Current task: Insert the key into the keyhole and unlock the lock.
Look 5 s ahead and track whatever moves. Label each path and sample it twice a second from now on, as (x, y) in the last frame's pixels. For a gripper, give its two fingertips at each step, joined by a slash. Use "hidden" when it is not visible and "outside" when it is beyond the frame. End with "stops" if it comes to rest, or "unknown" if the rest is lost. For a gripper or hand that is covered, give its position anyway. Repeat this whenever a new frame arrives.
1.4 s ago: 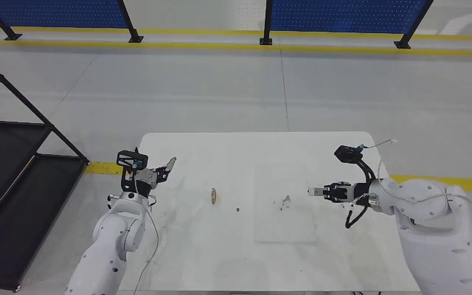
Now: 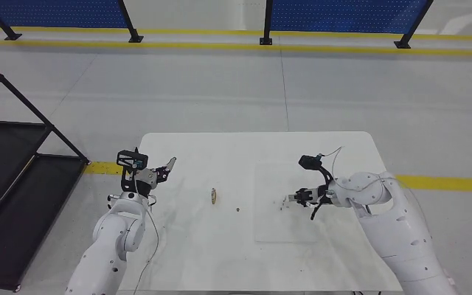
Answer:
small silver key: (285, 201) (285, 201) (285, 201) (286, 200) (288, 199) (293, 197) (306, 192) (318, 188) (325, 186) stops
robot's left gripper: (135, 150)/(178, 160) (135, 150)/(178, 160) (135, 150)/(178, 160) (135, 150)/(178, 160) (135, 150)/(178, 160) (135, 150)/(178, 160) (135, 150)/(178, 160) (135, 150)/(178, 160) (135, 150)/(178, 160) (168, 144)/(207, 167) (188, 165)/(221, 195)
robot's right gripper: (284, 199)/(298, 199) (282, 198)/(294, 198) (281, 198)/(291, 198) (283, 200)/(289, 200) (286, 201)/(286, 201) (292, 195)/(292, 195) (301, 193)/(301, 193) (324, 189)/(324, 189) (329, 188)/(329, 188) stops

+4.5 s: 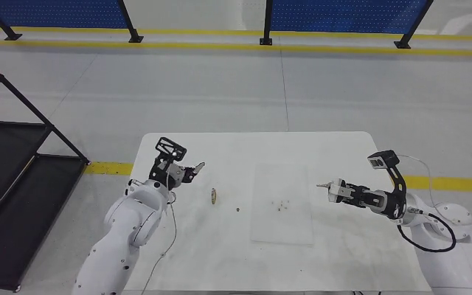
brass padlock: (214, 196) hidden hidden hidden hidden hidden hidden hidden hidden hidden (232, 187)
robot's left gripper: (168, 144)/(207, 167) (188, 165)/(221, 195) (202, 179)/(237, 202) (202, 179)/(237, 202) (199, 185)/(235, 197) (199, 187)/(235, 199) (203, 192)/(231, 200) (209, 194)/(227, 200) (217, 196)/(222, 198) (225, 192)/(226, 192) (238, 187)/(239, 187)

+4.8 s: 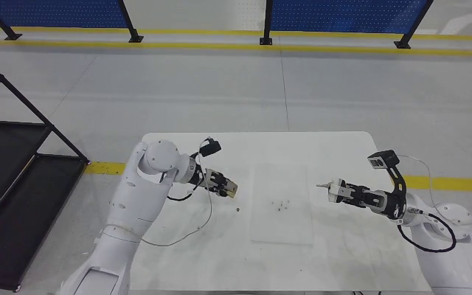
small silver key: (325, 186) (325, 186) (325, 186) (325, 186) (323, 184) (299, 177) (276, 171) (265, 168) (264, 169) stops
brass padlock: (230, 189) (235, 185) (240, 179) (243, 168) stops
robot's left gripper: (233, 189)/(233, 189) (241, 183)/(241, 182) (243, 179)/(243, 179) (247, 167)/(247, 167) stops
robot's right gripper: (329, 188)/(329, 188) (329, 188)/(329, 188) (329, 188)/(329, 188) (329, 188)/(329, 188) (327, 186)/(326, 186) (295, 170)/(295, 171) (275, 171)/(275, 171) (267, 170)/(267, 170) stops

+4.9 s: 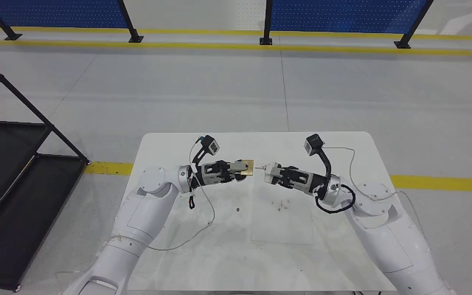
small silver key: (262, 167) (261, 167) (260, 167) (268, 165) (278, 160) (292, 148) (291, 149) (287, 152) (282, 157) (280, 165) (278, 167)
robot's right gripper: (264, 170)/(264, 170) (263, 169)/(263, 169) (262, 170)/(262, 170) (271, 166)/(271, 166) (277, 165)/(277, 165) (293, 151)/(293, 150) (289, 153)/(289, 153) (286, 156)/(286, 155) (285, 155)/(285, 154) (283, 166)/(283, 165) (281, 165)/(281, 165)

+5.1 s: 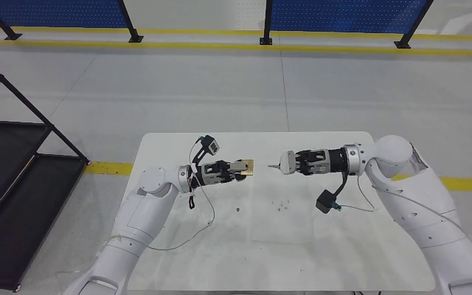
small silver key: (277, 167) (274, 164) (274, 164) (274, 164) (274, 164) (271, 168) (268, 169) (265, 168) stops
robot's right gripper: (279, 164)/(279, 164) (276, 162)/(276, 162) (276, 162)/(276, 162) (276, 162)/(276, 162) (276, 162)/(276, 162) (273, 165)/(273, 165) (270, 167)/(270, 167) (267, 165)/(267, 164) (264, 164)/(264, 164) stops

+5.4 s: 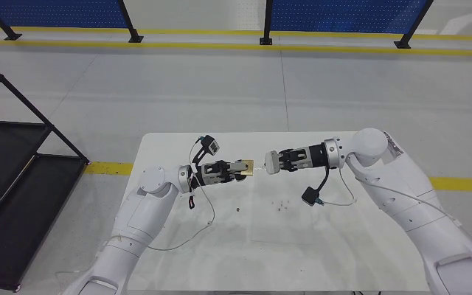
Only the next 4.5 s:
robot's right gripper: (264, 164)/(264, 164) (263, 163)/(263, 163) (263, 163)/(263, 163) (263, 163)/(263, 162) (262, 163)/(262, 163) (261, 163)/(261, 163) (259, 164)/(259, 164) (257, 165)/(257, 164) (256, 164)/(255, 163) (268, 168)/(263, 150)

